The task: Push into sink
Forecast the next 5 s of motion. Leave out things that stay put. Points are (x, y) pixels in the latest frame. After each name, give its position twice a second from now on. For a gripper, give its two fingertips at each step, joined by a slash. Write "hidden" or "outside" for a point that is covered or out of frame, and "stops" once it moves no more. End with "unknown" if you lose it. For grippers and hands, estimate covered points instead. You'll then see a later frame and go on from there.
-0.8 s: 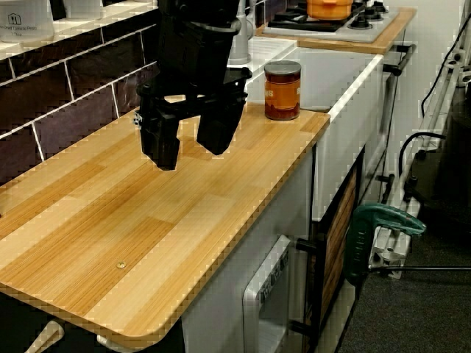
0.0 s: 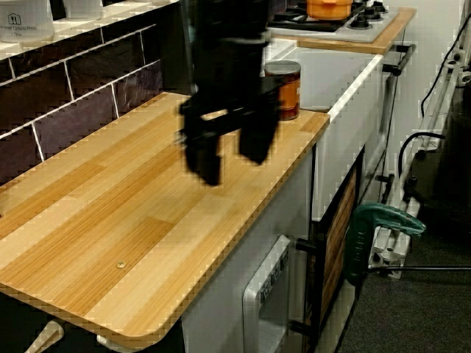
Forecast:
orange can: (283, 90) (283, 90) (283, 90) (283, 90) (283, 90) (281, 89) (279, 87) (276, 85) (274, 84) hidden hidden
black robot gripper: (212, 184)/(258, 163) (245, 158)/(285, 142) (278, 131)/(313, 122) (291, 111)/(330, 106) (293, 104)/(334, 102) (288, 101)/(329, 99) (280, 99)/(319, 95) (271, 96)/(309, 91) (268, 92)/(304, 87) (272, 88)/(309, 84) (277, 84)/(313, 81)

